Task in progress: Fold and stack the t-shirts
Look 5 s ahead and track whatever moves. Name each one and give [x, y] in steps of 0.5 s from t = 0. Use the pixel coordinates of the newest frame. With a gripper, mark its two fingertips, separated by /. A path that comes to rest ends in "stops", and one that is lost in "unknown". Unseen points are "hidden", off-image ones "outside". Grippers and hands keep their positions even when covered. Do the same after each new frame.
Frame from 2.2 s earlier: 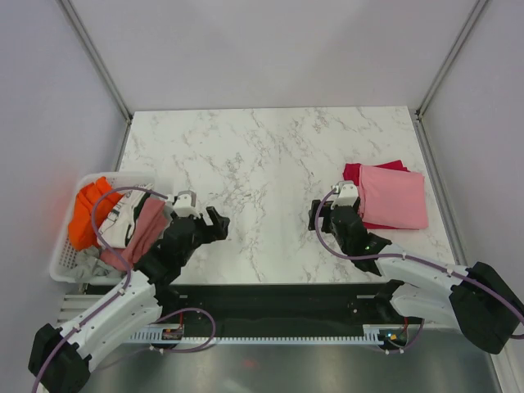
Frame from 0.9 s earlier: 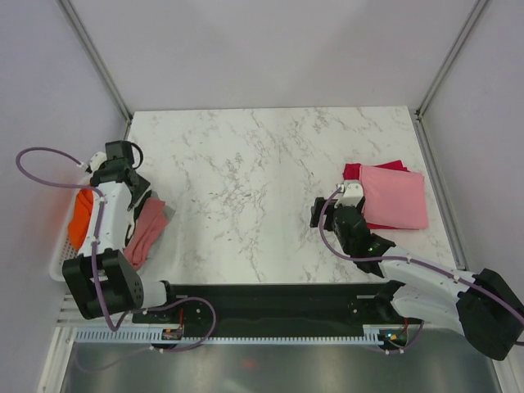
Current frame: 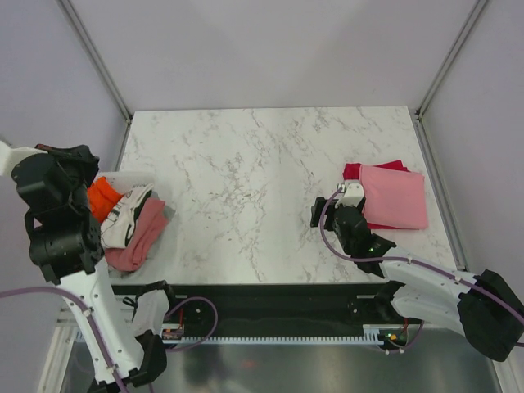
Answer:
white and green Charlie Brown t-shirt: [125, 216] [125, 216] [124, 214] [128, 189] [180, 153] [250, 172] [262, 202] stops
folded pink t-shirt: [393, 197] [393, 197] [393, 197] [393, 197] [393, 197] [393, 197] [393, 197] [395, 198] [402, 197] [415, 194] [417, 193]
folded red t-shirt: [378, 195] [378, 195] [378, 195] [378, 195] [378, 195] [378, 195] [378, 195] [380, 194] [388, 193] [401, 190] [401, 191]
robot's left gripper: [85, 146]/[85, 146] [129, 197]/[140, 175] [143, 205]/[143, 205] [121, 168]/[121, 168] [168, 104]/[168, 104] [229, 141]/[229, 141] [241, 214]/[241, 214] [221, 208]/[234, 203] [218, 206]/[232, 201] stops
robot's right gripper: [312, 208]/[338, 207] [312, 208]/[338, 207] [312, 208]/[338, 206] [312, 208]/[338, 207] [312, 208]/[338, 207] [316, 205]/[341, 206] [326, 209]/[334, 210] [341, 207]/[341, 207] [355, 199]/[355, 199] [372, 205]/[375, 206] [341, 197]/[355, 201]

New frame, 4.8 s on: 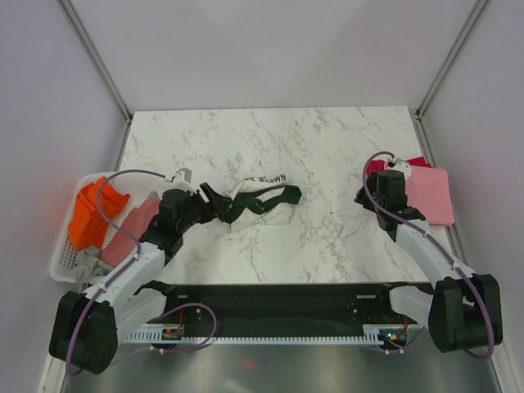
white and green Charlie Brown t-shirt: [262, 202] [262, 202] [262, 202] [262, 202] [262, 202] [262, 202] [274, 187] [285, 191] [281, 227] [277, 227] [273, 228]
robot's left gripper: [216, 205]/[231, 200] [211, 206]/[231, 199] [212, 205]/[231, 200] [226, 200]/[246, 202] [242, 195]/[257, 200] [253, 199]/[253, 199] [308, 139]/[308, 139] [206, 132]/[206, 132] [190, 191]/[190, 191] [186, 197]/[186, 197] [165, 207]/[165, 207]
robot's right gripper: [357, 193]/[370, 199] [321, 203]/[343, 207] [313, 209]/[331, 209] [311, 209]/[326, 209] [311, 209]/[326, 208] [311, 208]/[326, 208] [345, 195]/[360, 200] [345, 202]/[360, 207] [335, 208]/[352, 212] [337, 221]/[353, 225] [327, 225]/[341, 228]

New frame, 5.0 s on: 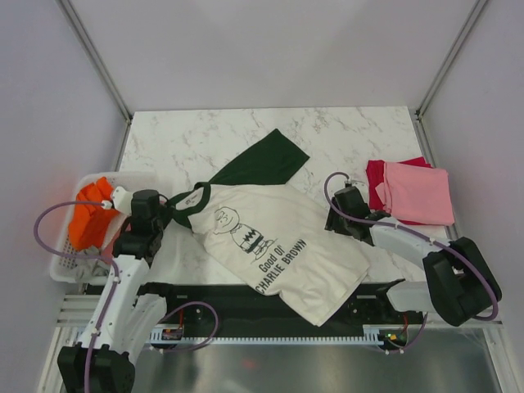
robot's left gripper: [165, 207]/[165, 207] [160, 202]/[177, 181] [199, 199]/[222, 186] [217, 213]/[240, 204] [215, 217]/[238, 209] [203, 221]/[225, 209] [225, 216]/[247, 212] [260, 229]/[283, 232] [287, 239]/[309, 237] [311, 242]/[331, 234] [323, 250]/[323, 250]
robot's right gripper: [327, 225]/[341, 228] [311, 227]/[328, 228] [288, 252]/[306, 250] [318, 236]/[336, 240] [341, 244]/[359, 252] [342, 249]/[345, 250] [346, 229]/[354, 232] [364, 218]/[372, 223] [368, 217]/[376, 222] [372, 214]/[381, 219] [373, 214]/[382, 220]

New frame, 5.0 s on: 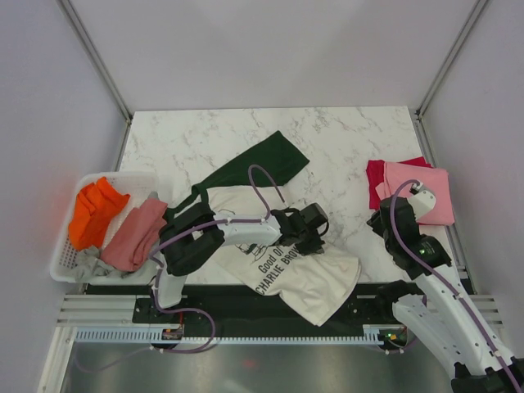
robot's left gripper: [322, 251]/[322, 251] [302, 242]/[302, 242] [293, 241]/[293, 241] [294, 241]/[294, 241] [293, 242]/[295, 242] [267, 240]/[281, 238] [247, 249]/[262, 247] [236, 246]/[251, 243] [230, 245]/[245, 242] [225, 245]/[239, 241] [219, 242]/[232, 237]
robot's right gripper: [373, 214]/[382, 220] [353, 217]/[364, 222] [324, 242]/[338, 246] [316, 253]/[329, 257] [317, 252]/[320, 253] [343, 212]/[345, 213] [343, 229]/[362, 237] [342, 227]/[356, 233] [348, 224]/[348, 224] [360, 223]/[363, 226] [355, 229]/[367, 238]

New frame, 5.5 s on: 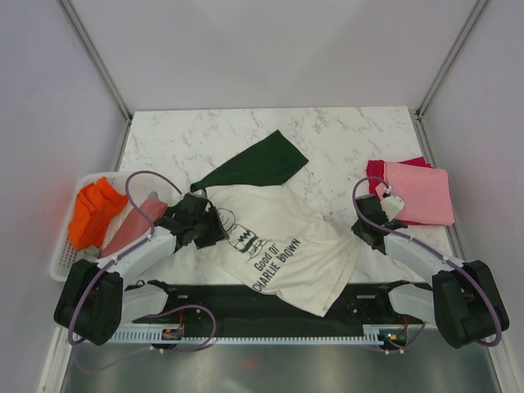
white and green Charlie Brown t-shirt: [267, 226] [267, 226] [267, 226] [267, 226] [265, 227] [261, 231] [259, 233] [259, 233] [259, 233] [259, 233] [256, 222]
robot's left gripper: [215, 241]/[227, 236] [230, 182]/[249, 176] [248, 140]/[267, 138] [228, 152]/[245, 150] [232, 160]/[232, 160] [201, 200]/[201, 200] [200, 168]/[218, 161] [213, 152]/[224, 148] [215, 154]/[222, 152] [218, 157]/[218, 157] [218, 140]/[218, 140]
robot's right gripper: [359, 229]/[360, 229] [365, 225]/[365, 225] [362, 220]/[362, 220] [359, 216]/[359, 216] [357, 217]/[357, 217] [357, 220]/[357, 220] [358, 220]/[358, 220] [355, 214]/[355, 214] [356, 213]/[356, 213] [356, 213]/[356, 213] [347, 182]/[347, 182]

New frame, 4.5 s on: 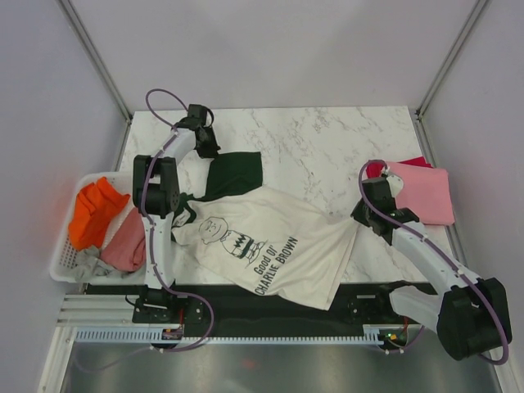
white and green Charlie Brown t-shirt: [259, 233] [257, 218] [252, 183] [236, 195] [277, 222] [259, 131] [252, 96] [266, 149] [272, 162] [274, 174] [274, 175]
robot's left gripper: [218, 157]/[218, 157] [217, 136]/[217, 136] [152, 88]/[152, 88] [54, 109]/[54, 109] [142, 56]/[142, 56] [177, 35]/[177, 35] [177, 20]/[177, 20] [199, 142]/[199, 142] [191, 186]/[191, 186] [186, 204]/[186, 204] [184, 195]/[184, 195]
robot's right gripper: [356, 213]/[356, 213] [346, 176]/[346, 176] [385, 126]/[385, 126] [477, 162]/[477, 162] [420, 121]/[420, 121] [391, 70]/[391, 70] [365, 78]/[365, 78] [349, 164]/[349, 164] [365, 196]/[365, 196] [368, 214]/[368, 214] [367, 205]/[367, 205]

